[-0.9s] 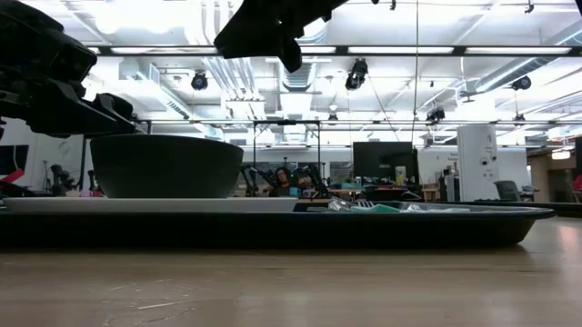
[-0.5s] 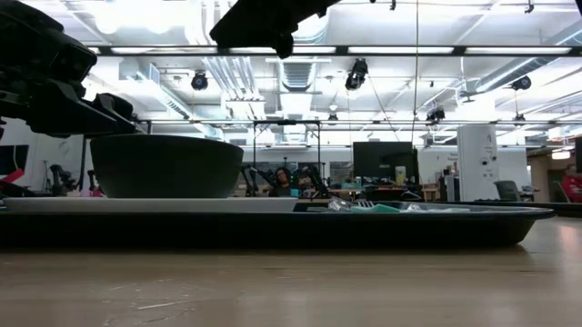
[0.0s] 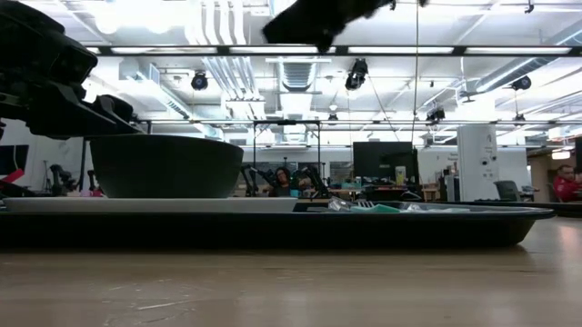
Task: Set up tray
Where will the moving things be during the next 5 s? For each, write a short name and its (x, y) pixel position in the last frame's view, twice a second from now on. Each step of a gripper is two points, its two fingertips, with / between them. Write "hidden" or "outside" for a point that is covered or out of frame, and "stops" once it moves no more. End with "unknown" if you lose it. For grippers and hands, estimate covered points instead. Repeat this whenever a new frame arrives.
robot's right gripper: (260, 38)/(261, 42) (348, 1)/(347, 8) outside outside outside outside outside (452, 57)/(450, 61) (451, 85)/(449, 86) stops

